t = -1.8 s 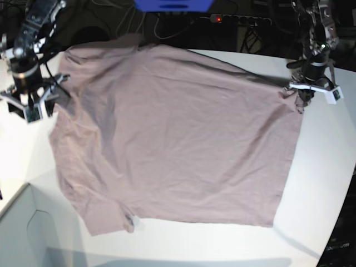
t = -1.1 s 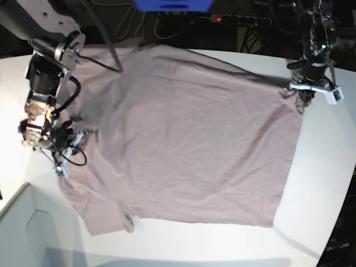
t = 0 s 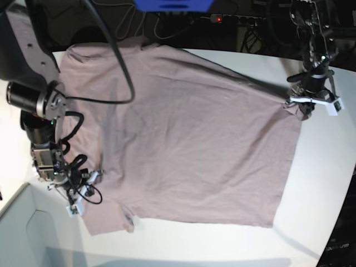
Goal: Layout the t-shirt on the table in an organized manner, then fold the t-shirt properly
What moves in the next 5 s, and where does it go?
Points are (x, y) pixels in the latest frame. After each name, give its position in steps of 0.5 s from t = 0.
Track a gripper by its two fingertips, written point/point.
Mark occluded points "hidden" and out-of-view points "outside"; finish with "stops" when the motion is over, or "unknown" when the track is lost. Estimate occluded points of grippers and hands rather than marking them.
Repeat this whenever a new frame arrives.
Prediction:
robot's left gripper: (306, 111)/(305, 112) (306, 112)/(305, 113) (307, 112)/(306, 113) (305, 112)/(304, 112) (305, 111)/(304, 112) (306, 113)/(305, 114) (305, 126)/(304, 126) (301, 118)/(300, 119) (303, 117)/(302, 118) (300, 108)/(299, 109) (301, 101)/(300, 102)
robot's right gripper: (92, 190)/(91, 191) (77, 160)/(76, 160) (83, 155)/(82, 156) (85, 174)/(84, 174) (68, 187)/(67, 187) (92, 153)/(91, 153) (62, 171)/(62, 172) (49, 173)/(48, 173) (40, 129)/(30, 130) (57, 65)/(40, 68) (81, 48)/(65, 51)

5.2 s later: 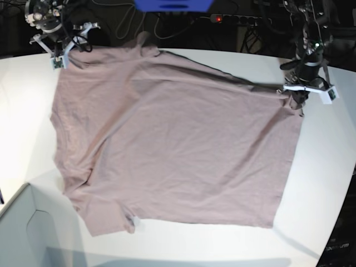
mauve t-shirt: (167, 142) (168, 142) (168, 142) (167, 146) (165, 154) (164, 160) stops
robot's left gripper: (301, 99)/(300, 100) (301, 98)/(300, 99) (301, 95)/(300, 96) (318, 90)/(317, 91) (320, 109)/(319, 110) (313, 136)/(312, 137) (306, 145)/(305, 146) (316, 145)/(306, 153) (308, 115)/(299, 123) (302, 121)/(296, 126) (299, 122)/(299, 122)
robot's right gripper: (83, 49)/(67, 52) (89, 55)/(73, 57) (75, 59)/(74, 59) (63, 93)/(62, 93) (65, 113)/(65, 113) (61, 133)/(60, 133) (69, 143)/(69, 143) (75, 149)/(61, 151) (51, 130)/(36, 130) (49, 120)/(36, 120) (54, 119)/(47, 119)

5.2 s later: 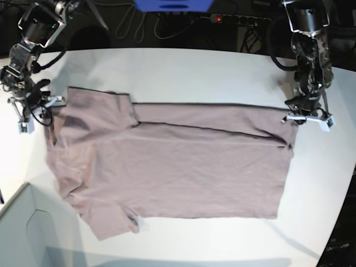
mauve t-shirt: (164, 160) (162, 170) (163, 171) (167, 151) (171, 137) (172, 133) stops
robot's left gripper: (300, 120)/(300, 120) (311, 140)/(311, 141) (314, 157)/(314, 157) (322, 114)/(321, 114) (320, 98)/(320, 99) (323, 97)/(323, 98) (320, 97)/(320, 98) stops
robot's right gripper: (48, 114)/(47, 114) (25, 141)/(23, 141) (47, 151)/(45, 152) (35, 122)/(33, 122) (51, 87)/(49, 88) (33, 84)/(19, 87) (72, 66)/(57, 68) (88, 59)/(73, 62) (94, 61)/(87, 63) (79, 83)/(78, 83) (74, 145)/(73, 145)

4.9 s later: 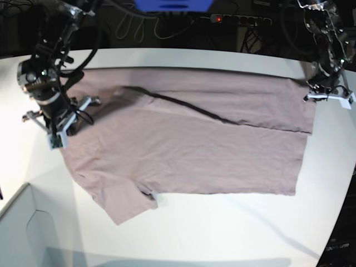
mauve t-shirt: (174, 134) (174, 134) (174, 134) (174, 134) (174, 130) (175, 123) (171, 119) stops
robot's left gripper: (317, 97)/(317, 98) (317, 97)/(317, 97) (317, 96)/(317, 97) (318, 97)/(317, 98) (318, 94)/(317, 95) (326, 82)/(325, 83) (329, 75)/(320, 87) (341, 95)/(330, 109) (342, 143)/(332, 159) (327, 161)/(315, 176) (308, 157)/(293, 167)
robot's right gripper: (73, 133)/(72, 133) (79, 155)/(78, 155) (75, 154)/(63, 156) (54, 103)/(40, 105) (56, 82)/(53, 83) (53, 68)/(51, 68) (45, 67)/(39, 69) (40, 91)/(24, 93) (59, 166)/(44, 166) (76, 165)/(63, 164) (76, 159)/(63, 159)

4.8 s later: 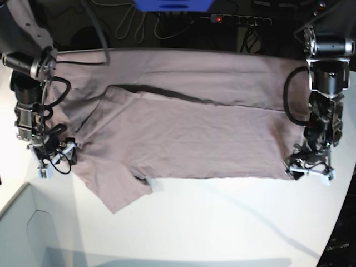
mauve t-shirt: (170, 118) (170, 118) (170, 118) (169, 116) (169, 105) (169, 103) stops
robot's left gripper: (309, 165)/(294, 176) (302, 159)/(285, 166) (295, 160)/(294, 161) (293, 162)/(292, 162) (300, 144)/(299, 144) (297, 126)/(295, 128) (304, 132)/(289, 139) (317, 135)/(305, 145) (307, 139)/(294, 148) (300, 142)/(299, 142) (300, 141)/(300, 142)
robot's right gripper: (75, 160)/(61, 160) (73, 159)/(70, 159) (72, 159)/(71, 159) (65, 155)/(64, 156) (30, 146)/(30, 146) (70, 117)/(69, 118) (64, 128)/(52, 132) (65, 134)/(52, 137) (66, 133)/(53, 137) (66, 134)/(53, 138) (62, 159)/(47, 163)

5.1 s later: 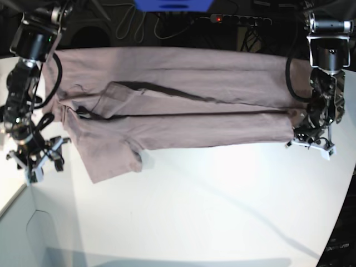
mauve t-shirt: (170, 102) (170, 102) (170, 102) (170, 102) (172, 108) (174, 117) (174, 119) (172, 116) (170, 111) (169, 108) (170, 107)
robot's left gripper: (300, 141)/(300, 142) (300, 142)/(300, 142) (300, 142)/(300, 142) (300, 141)/(300, 142) (303, 161)/(302, 162) (306, 183)/(305, 184) (303, 173)/(302, 173) (300, 159)/(299, 160) (305, 148)/(304, 148) (303, 137)/(302, 138) (302, 130)/(302, 130)
robot's right gripper: (61, 167)/(44, 171) (76, 162)/(61, 164) (91, 156)/(75, 160) (94, 150)/(85, 152) (86, 174)/(85, 174) (78, 198)/(77, 199) (72, 167)/(71, 167) (62, 154)/(62, 154) (56, 139)/(55, 139) (61, 115)/(61, 115) (67, 99)/(66, 99)

